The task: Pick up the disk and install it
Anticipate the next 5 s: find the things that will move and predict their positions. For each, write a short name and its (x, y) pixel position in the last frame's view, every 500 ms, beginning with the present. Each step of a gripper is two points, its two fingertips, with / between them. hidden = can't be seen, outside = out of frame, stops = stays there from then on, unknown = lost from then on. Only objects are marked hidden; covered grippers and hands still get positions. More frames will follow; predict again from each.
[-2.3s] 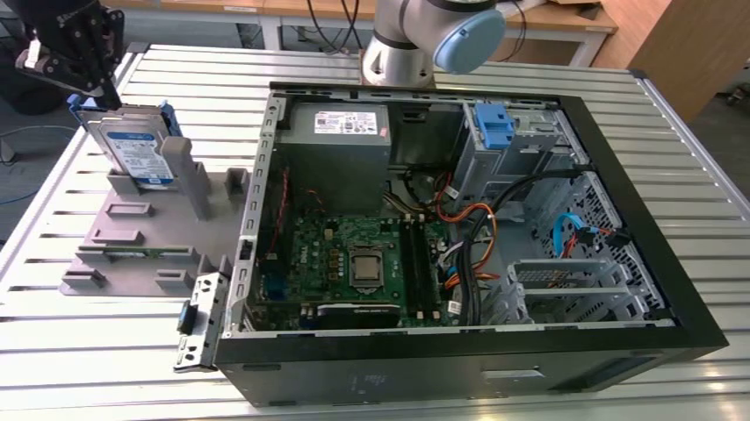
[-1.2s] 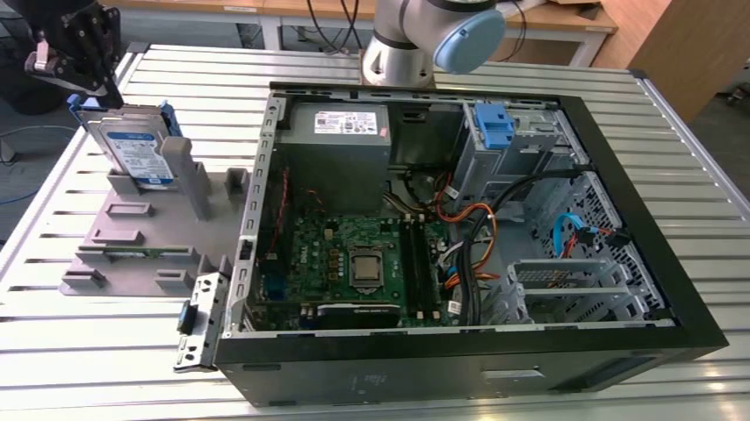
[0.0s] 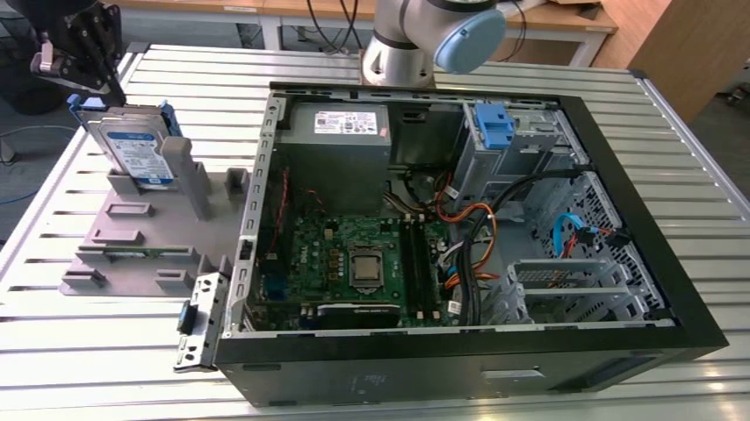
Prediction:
gripper: (107, 129)/(107, 129) (108, 129)/(108, 130) (108, 130)/(108, 130) (109, 129)/(109, 129) (109, 130)/(109, 130) (109, 130)/(109, 130) (109, 130)/(109, 130) (110, 128)/(108, 132) (113, 122)/(105, 138) (115, 116)/(101, 142) (116, 112)/(99, 145)

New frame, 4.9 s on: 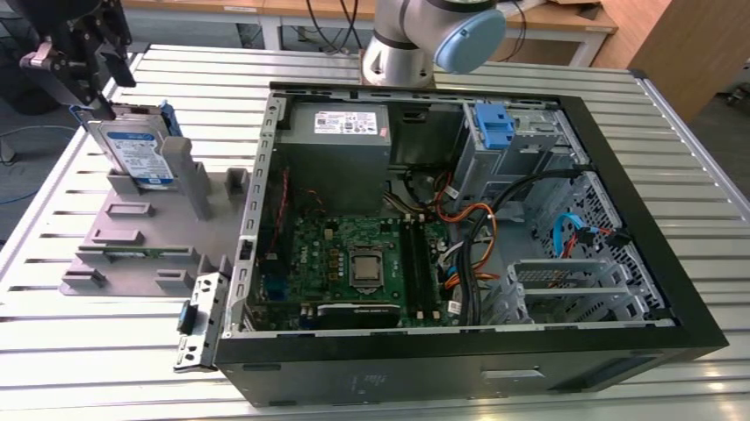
gripper: (116, 112)/(99, 145) (118, 115)/(101, 148) (121, 121)/(105, 154) (124, 126)/(108, 158) (125, 128)/(109, 161) stops

